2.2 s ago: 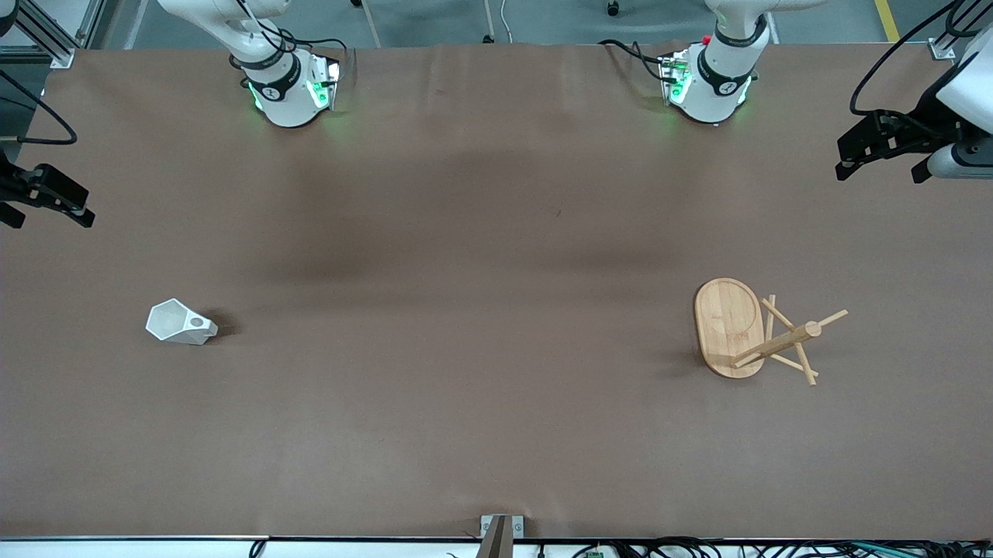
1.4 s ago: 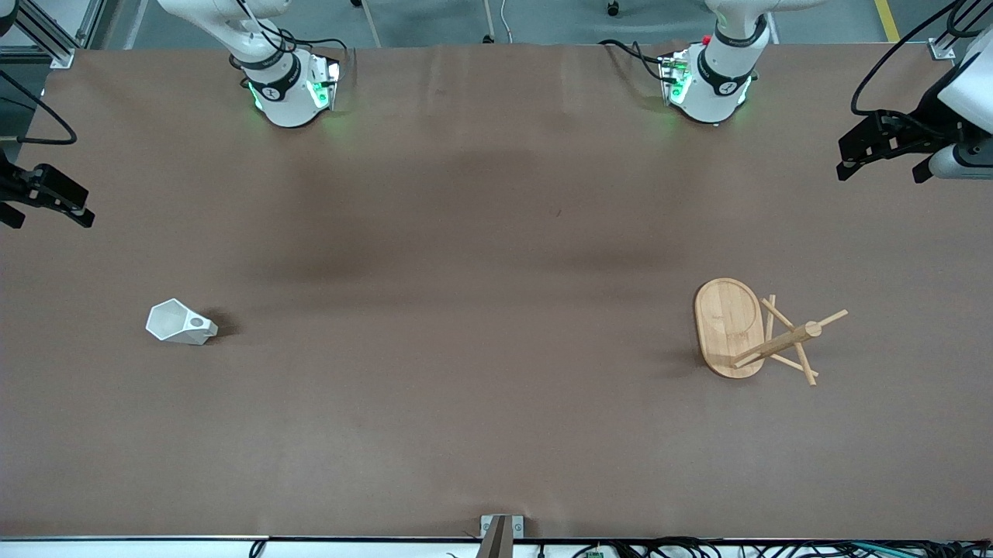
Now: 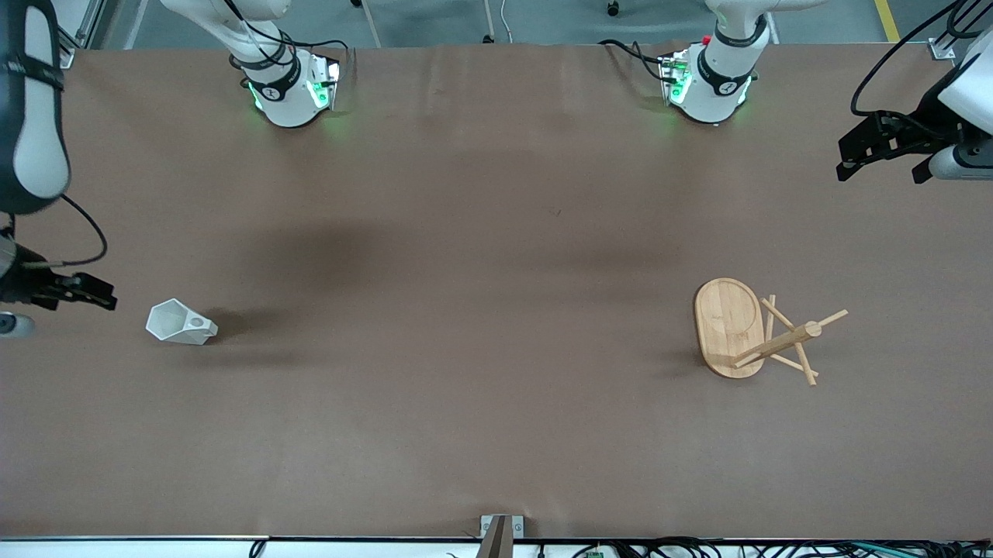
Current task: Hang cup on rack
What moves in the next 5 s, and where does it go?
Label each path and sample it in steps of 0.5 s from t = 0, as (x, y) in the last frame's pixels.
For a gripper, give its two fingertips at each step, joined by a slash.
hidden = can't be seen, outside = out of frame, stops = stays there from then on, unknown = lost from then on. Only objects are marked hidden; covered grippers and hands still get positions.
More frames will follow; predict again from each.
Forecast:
white faceted cup: (180, 322) (180, 322) (180, 322) (180, 322) (175, 314) (182, 297) (271, 274) (354, 238) (437, 203) (485, 178) (499, 164)
robot's left gripper: (841, 176)/(911, 178) (843, 176)/(913, 178) (846, 170)/(917, 172) (822, 185)/(890, 190) (825, 191)/(892, 195) (830, 200)/(897, 205) (816, 200)/(883, 206) (664, 169)/(727, 196) (531, 123)/(576, 165) (504, 113)/(543, 159) (498, 131)/(532, 177)
robot's right gripper: (58, 303)/(111, 304) (98, 327)/(144, 325) (129, 324)/(167, 321) (155, 323)/(166, 322) (147, 321)/(149, 320) (145, 305)/(147, 305) (253, 285)/(254, 284) (346, 253)/(347, 252) (435, 218)/(435, 217) (479, 189)/(480, 188) (490, 180)/(491, 179)

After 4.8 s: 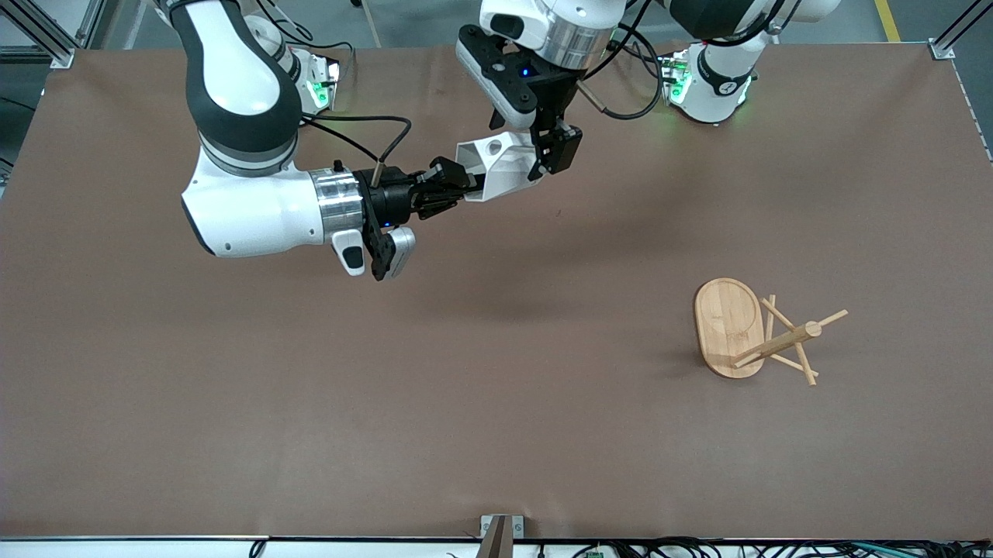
white faceted cup: (500, 166) (497, 161) (505, 170) (554, 206) (637, 256) (659, 273) (681, 280) (702, 285) (720, 283) (733, 289) (733, 297)
robot's left gripper: (497, 128)/(533, 175) (504, 141)/(532, 180) (511, 148)/(538, 184) (554, 174)/(587, 210) (622, 223)/(667, 247) (642, 240)/(686, 255) (665, 253)/(705, 266) (696, 254)/(732, 270) (712, 251)/(747, 268) (729, 257)/(764, 275) (724, 267)/(759, 285)
robot's right gripper: (488, 183)/(489, 181) (489, 180)/(490, 178) (491, 183)/(493, 180) (484, 205)/(498, 182) (364, 271)/(394, 248) (217, 284)/(260, 270) (85, 274)/(134, 271) outside/(49, 238) outside/(46, 220) outside/(61, 207) (8, 191)/(76, 192)

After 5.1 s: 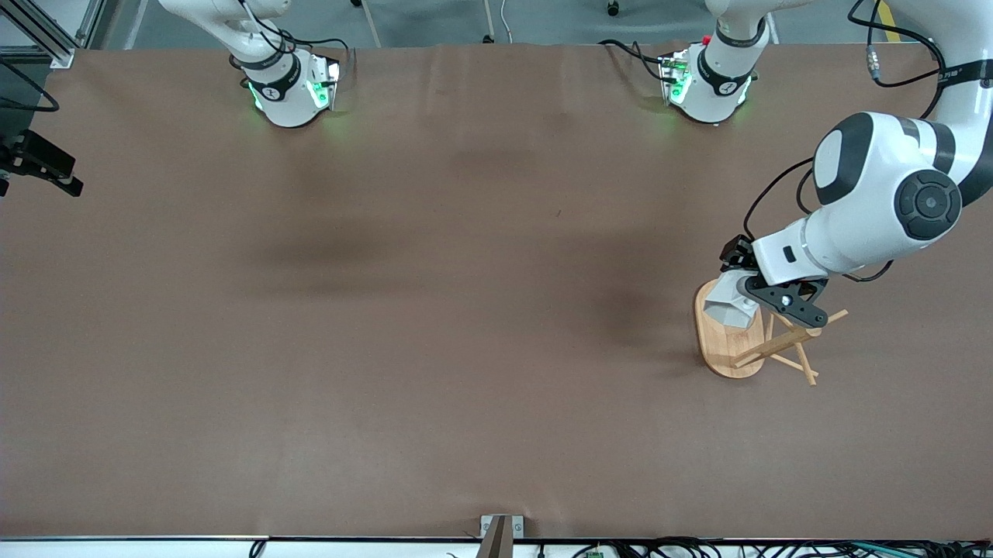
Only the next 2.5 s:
white faceted cup: (732, 299) (740, 310) (749, 325) (757, 333) stops
robot's left gripper: (726, 268)/(761, 286) (732, 278)/(767, 296) (739, 290)/(774, 307) (747, 289)/(795, 312) (800, 280)/(861, 296) (835, 251)/(905, 260)
robot's right gripper: (10, 189)/(78, 190) outside/(53, 190) (3, 196)/(68, 197) stops

